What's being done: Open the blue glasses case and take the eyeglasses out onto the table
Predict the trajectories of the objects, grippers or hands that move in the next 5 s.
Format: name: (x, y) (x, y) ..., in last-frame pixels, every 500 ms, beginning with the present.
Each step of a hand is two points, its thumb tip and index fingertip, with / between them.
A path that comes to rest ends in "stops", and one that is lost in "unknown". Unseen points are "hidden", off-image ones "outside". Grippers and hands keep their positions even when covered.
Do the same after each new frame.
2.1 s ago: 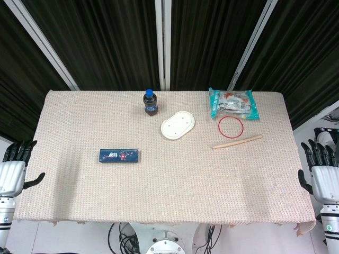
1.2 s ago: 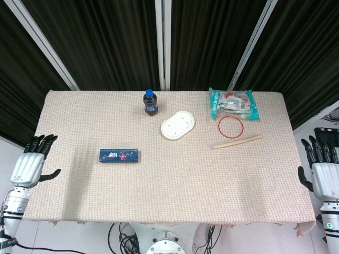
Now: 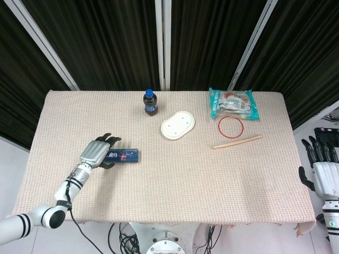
left hand: (114, 164)/(121, 139) (114, 163)/(121, 142) (113, 161)/(120, 143) (114, 161)/(119, 147) (115, 160)/(118, 147) (114, 160)/(118, 148) (113, 160)/(117, 148) (110, 158)/(116, 145) (109, 155)/(115, 139) (110, 152)/(114, 133) (110, 153)/(115, 129)

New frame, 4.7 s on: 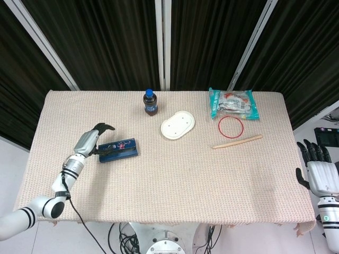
blue glasses case: (118, 150) (118, 150) (118, 149) (118, 146) (118, 145) (118, 145) (117, 147) (118, 154) (120, 158) stops
thin-framed eyeglasses: hidden hidden (120, 152) (120, 152) (120, 152) (120, 152) (121, 154) (124, 157) stops
left hand: (109, 152)/(114, 129) (111, 154)/(116, 129) (110, 143)/(109, 119) (102, 143)/(103, 122) (98, 164)/(103, 145) (99, 165)/(105, 146) (102, 169)/(109, 150) (113, 175)/(121, 157) (125, 171)/(134, 152) (135, 161)/(146, 146) (135, 157)/(146, 143)
right hand: (298, 169)/(297, 142) (299, 168)/(299, 142) (300, 168)/(300, 141) (300, 168)/(300, 141) (302, 165)/(303, 139) (302, 164)/(303, 138) (302, 165)/(303, 138) (303, 166)/(304, 139) (305, 166)/(306, 140) stops

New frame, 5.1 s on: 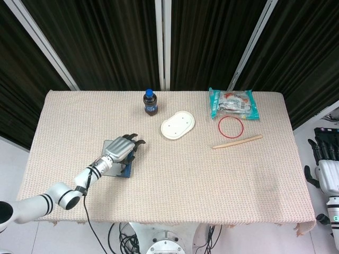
blue glasses case: (118, 159) (108, 166) (104, 167) (102, 169) (102, 170) (102, 170) (102, 170) (102, 170) (102, 170) (103, 169) (106, 160)
thin-framed eyeglasses: (125, 158) (114, 160) (108, 158) (103, 160) (102, 161) (102, 161) (102, 161) (102, 161) (102, 161) (103, 159) (106, 150)
left hand: (134, 157)/(145, 143) (118, 157)/(130, 139) (106, 153)/(117, 134) (97, 154)/(106, 135) (94, 152)/(101, 135) (99, 160)/(110, 139) (103, 159)/(109, 148) (103, 159)/(108, 150) (104, 158)/(108, 151) (105, 157)/(108, 150) (108, 148)/(111, 142)
right hand: (307, 166)/(309, 140) (302, 166)/(304, 139) (299, 165)/(300, 139) (297, 164)/(297, 138) (297, 161)/(297, 135) (303, 158)/(306, 130) (308, 157)/(311, 130) (305, 159)/(308, 132) (305, 159)/(308, 132) (306, 160)/(310, 133) (309, 160)/(312, 133)

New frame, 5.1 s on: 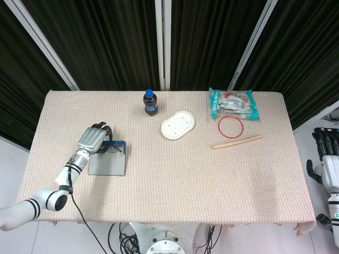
blue glasses case: (107, 158) (110, 150) (110, 149) (109, 149) stops
thin-framed eyeglasses: (106, 148) (109, 142) (109, 142) (108, 141) (107, 141) (107, 142) (107, 144) (107, 156) (106, 159) stops
left hand: (108, 147)/(111, 140) (110, 140)/(113, 132) (110, 139)/(113, 132) (109, 139)/(112, 132) (108, 139)/(111, 132) (109, 140)/(111, 134) (108, 139)/(110, 133) (109, 140)/(111, 134) (108, 140)/(113, 120) (107, 141)/(111, 120) (102, 157)/(106, 138)

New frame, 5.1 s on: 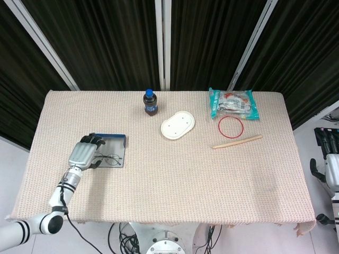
thin-framed eyeglasses: (105, 159) (105, 159) (105, 159) (106, 159) (107, 159) (109, 160) (116, 161) (134, 167) (146, 171) (150, 172) (151, 172)
left hand: (101, 161)/(105, 143) (103, 162)/(106, 148) (105, 160)/(108, 149) (106, 160)/(108, 153) (107, 160)/(107, 156) (108, 160)/(108, 157) (115, 161)/(115, 158) (133, 167)/(134, 163) (144, 170)/(149, 160) (147, 170)/(157, 150) (105, 153)/(109, 127)

